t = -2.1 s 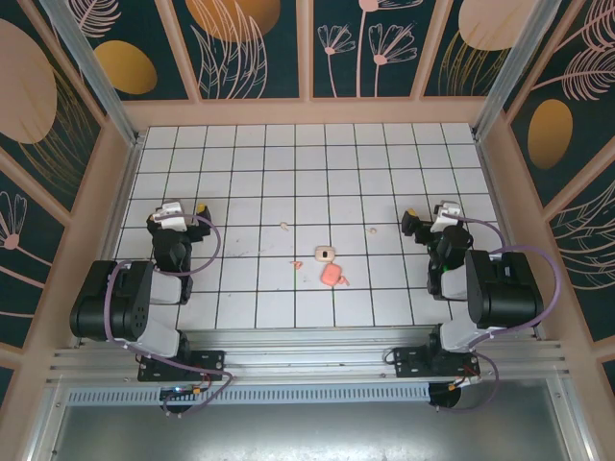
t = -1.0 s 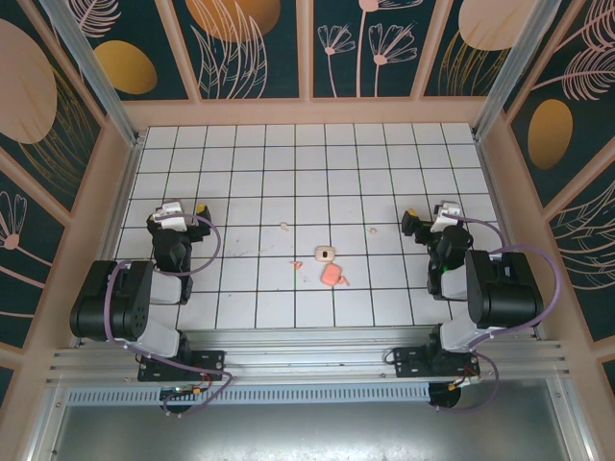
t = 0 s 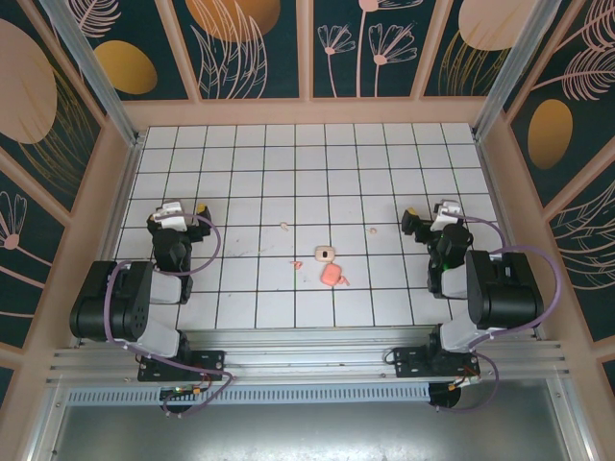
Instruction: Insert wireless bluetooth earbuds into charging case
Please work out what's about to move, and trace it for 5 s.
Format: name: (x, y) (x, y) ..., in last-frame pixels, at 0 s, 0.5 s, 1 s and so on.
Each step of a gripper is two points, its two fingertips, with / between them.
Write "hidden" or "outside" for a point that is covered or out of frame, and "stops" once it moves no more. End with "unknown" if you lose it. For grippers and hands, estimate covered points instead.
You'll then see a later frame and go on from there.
pale pink charging case: (325, 254) (325, 254) (325, 254) (325, 254) (325, 254) (325, 254) hidden hidden (280, 210) stops
robot's left gripper: (164, 210)/(198, 204) (188, 178)/(212, 176) (228, 210)/(246, 207) (229, 224)/(247, 220) (229, 226)/(247, 223) (231, 227)/(248, 224) (246, 209)/(259, 215) (266, 210)/(277, 225) (271, 209)/(282, 224) (271, 204)/(281, 217) (273, 206)/(279, 215)
robot's right gripper: (411, 210)/(443, 211) (397, 184)/(429, 189) (335, 234)/(358, 238) (312, 250)/(334, 251) (313, 253)/(334, 253) (316, 254)/(332, 254) (305, 224)/(320, 227) (292, 205)/(301, 210) (279, 205)/(287, 208) (276, 207)/(283, 211) (273, 207)/(281, 211)

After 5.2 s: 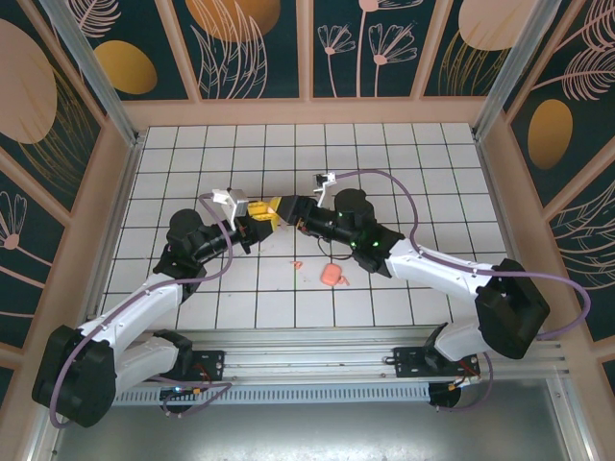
pale pink charging case: (275, 212) (284, 212) (293, 211) (297, 216) (299, 220) (301, 222) (296, 226) (287, 229) (288, 227) stops
robot's left gripper: (274, 207)/(278, 213) (281, 208)/(283, 213) (289, 210)/(290, 216) (295, 219)/(295, 224) (296, 220)/(296, 225) (294, 206)/(297, 226) (287, 215)/(291, 238) (289, 221)/(291, 237) (290, 226)/(291, 232) stops
robot's right gripper: (273, 206)/(280, 210) (293, 197)/(307, 195) (321, 204)/(331, 185) (309, 220)/(308, 198) (306, 228)/(303, 214) (307, 223)/(306, 216) (301, 227)/(301, 220) (294, 232)/(293, 226) (294, 234)/(292, 221) (295, 229)/(294, 216) (295, 228)/(294, 214)

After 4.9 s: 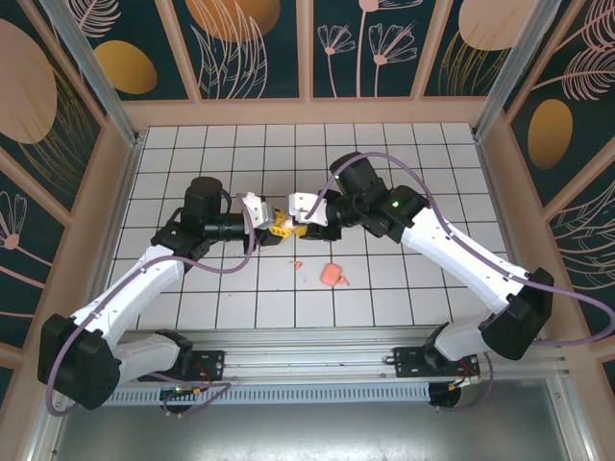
robot's right gripper: (295, 229)/(294, 215) (296, 227)/(295, 213) (299, 215)/(299, 201) (299, 215)/(300, 199) (312, 199)/(317, 179) (349, 193)/(361, 185) (371, 220)/(383, 223) (369, 228)/(380, 230) (371, 229)/(381, 231) (370, 227)/(376, 229) (370, 228)/(376, 229)

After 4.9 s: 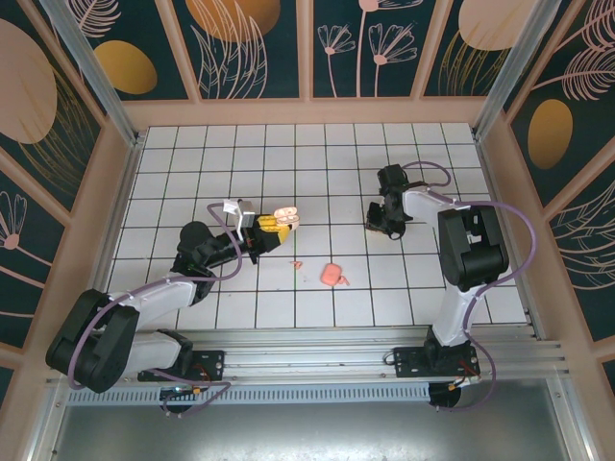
pale pink earbud: (373, 230) hidden hidden hidden (354, 274) (354, 274) (354, 274) (354, 274) (354, 275) (354, 275) hidden
robot's right gripper: (370, 228)/(376, 229) (374, 226)/(379, 225) (361, 238)/(366, 235) (350, 258)/(353, 253) (348, 251)/(355, 247) (353, 274)/(362, 277) (351, 273)/(359, 276) (350, 272)/(358, 274) (351, 273)/(357, 275) (352, 274)/(357, 275) (354, 270)/(359, 270)

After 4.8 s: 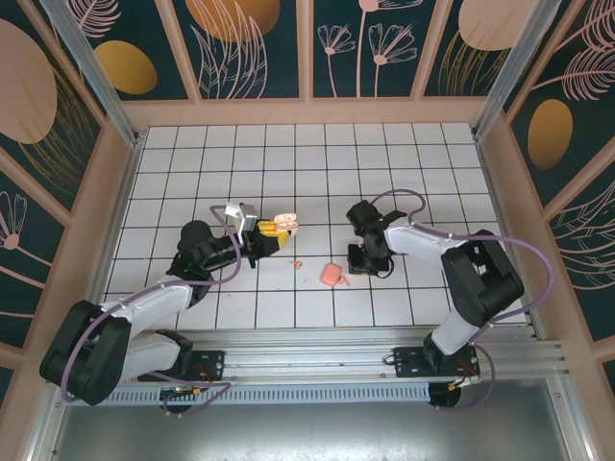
robot's right gripper: (353, 272)/(358, 272) (354, 264)/(359, 262) (355, 262)/(359, 258) (354, 262)/(358, 257) (351, 263)/(353, 258) (349, 265)/(351, 255) (340, 240)/(351, 236) (348, 259)/(360, 262) (349, 262)/(358, 265) (351, 262)/(357, 263) (349, 254)/(354, 255)

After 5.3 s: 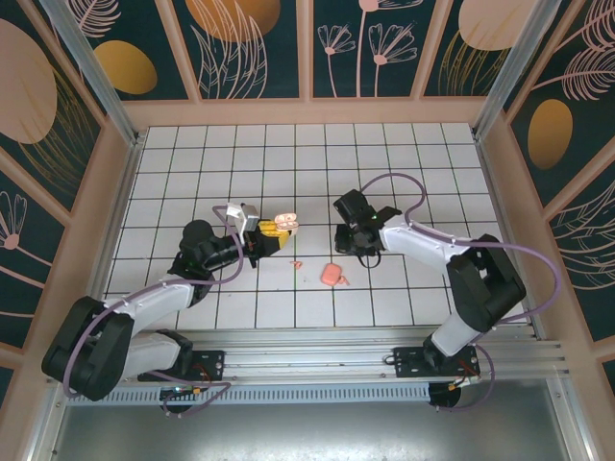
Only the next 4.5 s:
robot's right gripper: (340, 246)/(346, 247) (320, 223)/(326, 222) (307, 222)/(312, 219) (295, 221)/(300, 217) (290, 218)/(295, 214) (291, 220)/(296, 216) stops

